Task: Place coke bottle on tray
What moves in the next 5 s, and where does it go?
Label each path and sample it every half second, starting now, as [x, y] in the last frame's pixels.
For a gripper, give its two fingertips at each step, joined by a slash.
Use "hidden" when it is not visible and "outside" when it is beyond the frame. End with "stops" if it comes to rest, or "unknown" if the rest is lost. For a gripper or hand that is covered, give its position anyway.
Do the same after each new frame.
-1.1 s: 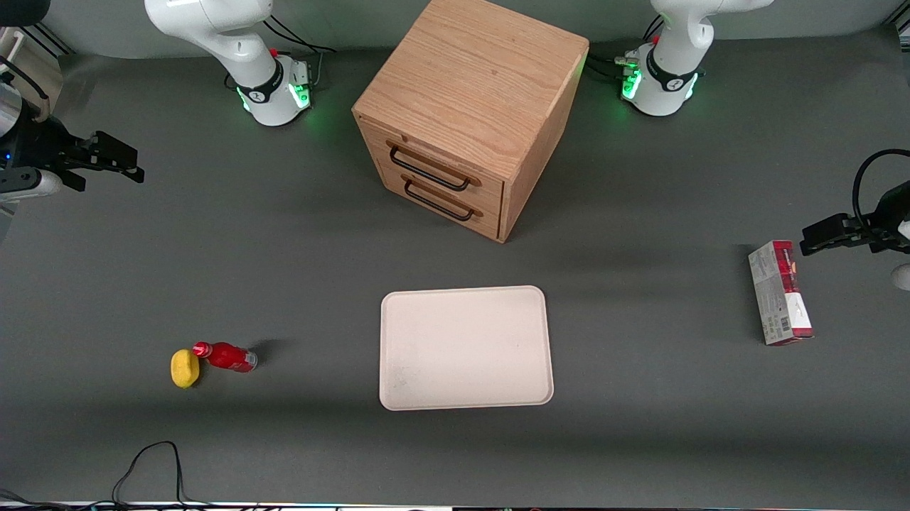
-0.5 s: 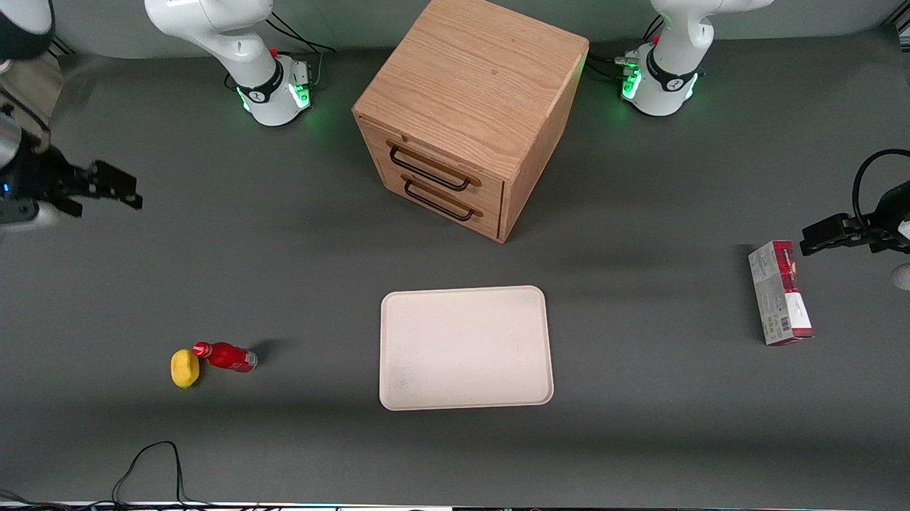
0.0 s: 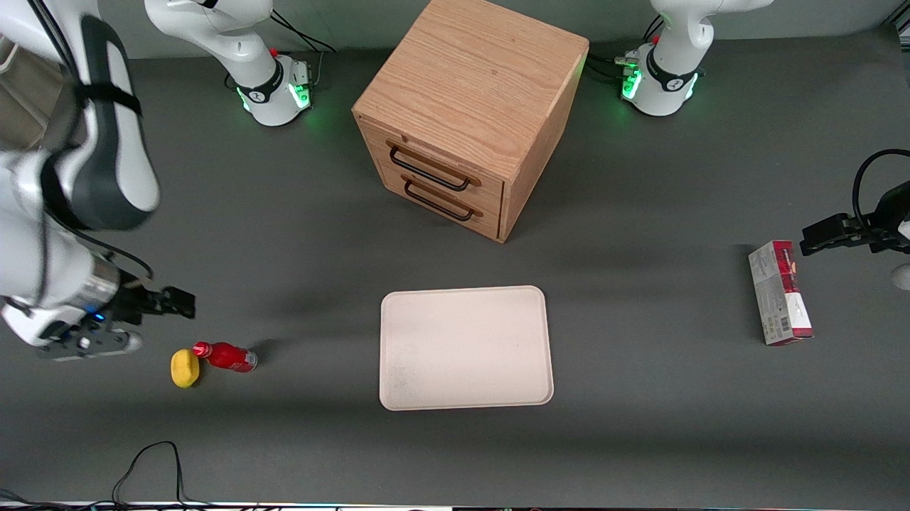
red coke bottle: [226, 356] [226, 356] [226, 356] [226, 357] [223, 357] [206, 337] [244, 319] [328, 348] [399, 371] stops
gripper: [143, 320]/[192, 314] [179, 337]/[223, 331] [191, 345]/[232, 338] [196, 353]/[222, 347] [201, 356]/[215, 353] [163, 333]/[179, 328] [225, 310]/[244, 303] [358, 341]/[374, 334] [383, 364]/[397, 357] [379, 366]/[401, 355] [349, 365]/[394, 346]

